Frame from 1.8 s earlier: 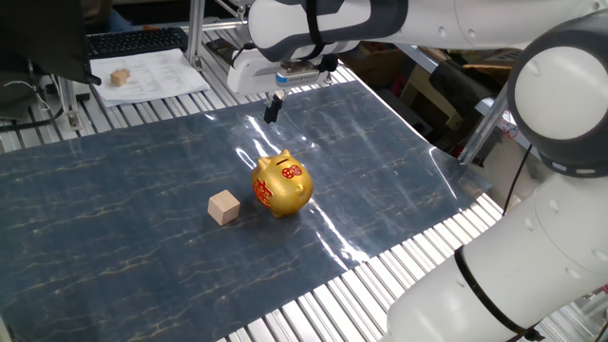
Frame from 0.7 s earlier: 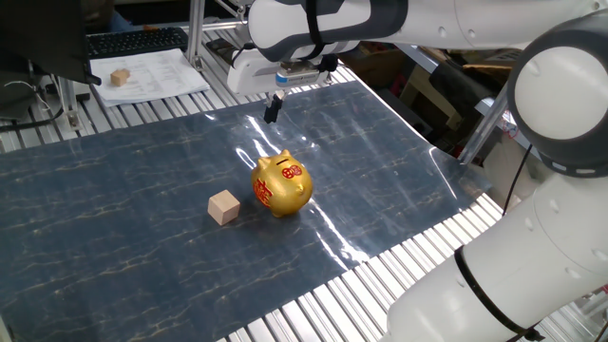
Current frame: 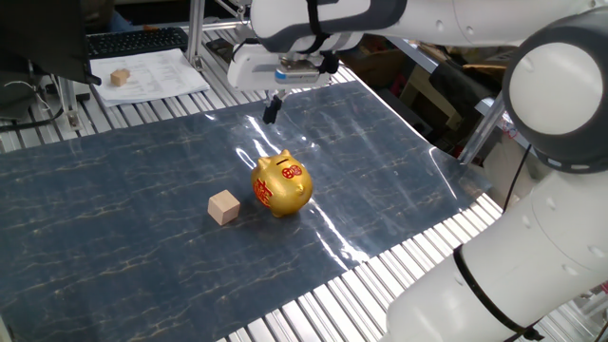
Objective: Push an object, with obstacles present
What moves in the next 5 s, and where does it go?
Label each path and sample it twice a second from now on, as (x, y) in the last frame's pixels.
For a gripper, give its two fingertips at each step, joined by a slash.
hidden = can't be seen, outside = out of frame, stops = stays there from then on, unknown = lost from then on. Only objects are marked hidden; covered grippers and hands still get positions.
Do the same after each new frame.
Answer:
robot gripper: (266, 123)/(272, 123) (256, 125)/(262, 126) (245, 131)/(250, 132) (232, 151)/(238, 151) (233, 163)/(239, 164) (235, 164)/(241, 165) (236, 164)/(242, 165) (236, 165)/(242, 166) (235, 176)/(241, 177) (234, 185)/(239, 186) (232, 197)/(238, 198)

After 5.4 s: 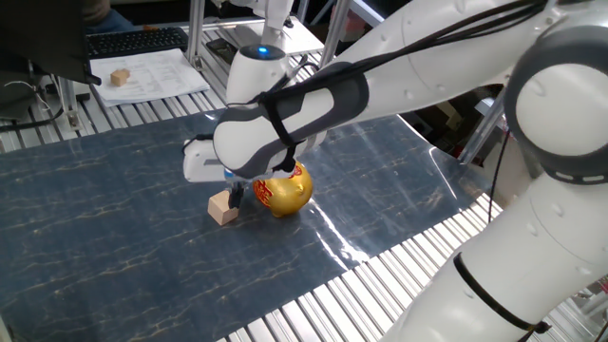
robot gripper: (231, 207)/(237, 207) (232, 212)/(238, 212) (234, 219)/(239, 218) (233, 219)/(239, 218) (232, 220)/(237, 220) (230, 220)/(236, 219) (228, 212)/(233, 213) (225, 204)/(231, 205) (223, 201)/(229, 202) (223, 207)/(229, 208) (224, 215)/(230, 216)

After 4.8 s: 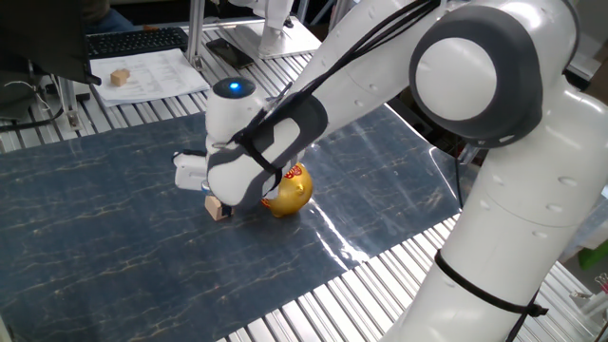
wooden cube: (220, 203) (220, 203) (219, 202) (219, 201) (219, 201) (219, 201) (219, 201) (218, 201) (217, 200) (216, 197) (213, 187)
robot gripper: (224, 215)/(230, 216) (224, 215)/(230, 216) (225, 205)/(231, 207) (225, 203)/(231, 205) (224, 205)/(230, 207) (223, 208)/(229, 209) (223, 208)/(228, 210) (222, 209)/(228, 211) (222, 209)/(228, 210) (220, 206)/(226, 208) (213, 195)/(219, 197)

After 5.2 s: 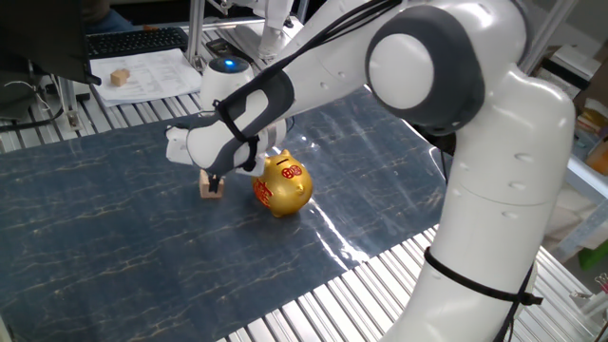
wooden cube: (212, 183) (214, 175) (216, 165) stops
robot gripper: (210, 191)/(216, 193) (211, 182)/(217, 184) (213, 171)/(219, 173) (211, 166)/(216, 168) (206, 162)/(211, 163) (201, 159)/(207, 160) (198, 160)/(204, 161) (198, 162)/(204, 163) (200, 163)/(206, 164) (202, 165)/(207, 165) (203, 167)/(209, 167)

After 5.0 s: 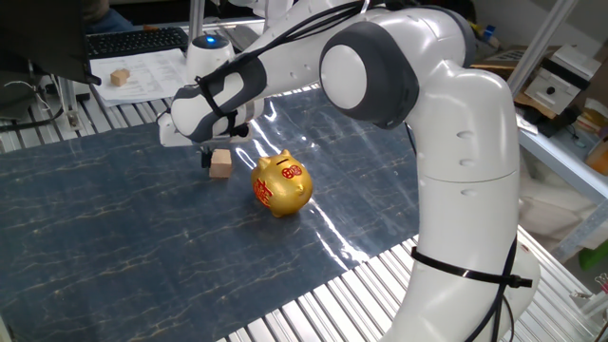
wooden cube: (220, 163) (223, 163) (227, 163) (234, 162) (241, 159) (252, 156) (262, 153) (266, 152) (273, 150) stops
robot gripper: (203, 167)/(209, 167) (207, 169)/(212, 168) (212, 169)/(217, 168) (219, 169)/(225, 167) (227, 168)/(233, 166) (238, 165)/(243, 163) (247, 162)/(252, 161) (252, 161)/(257, 159) (263, 158)/(268, 156) (269, 158)/(275, 156) (270, 157)/(275, 155)

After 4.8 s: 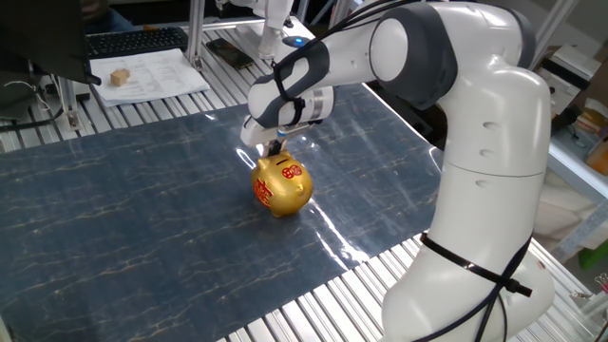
wooden cube: (275, 149) (275, 149) (275, 149) (275, 149) (275, 149) (277, 150) (283, 151) (288, 153) (294, 157) stops
robot gripper: (270, 158)/(275, 156) (266, 154)/(271, 152) (255, 147)/(261, 145) (251, 143)/(257, 141) (254, 141)/(259, 140) (260, 143)/(264, 141) (268, 146)/(272, 144) (272, 148)/(275, 146) (276, 153)/(280, 150) stops

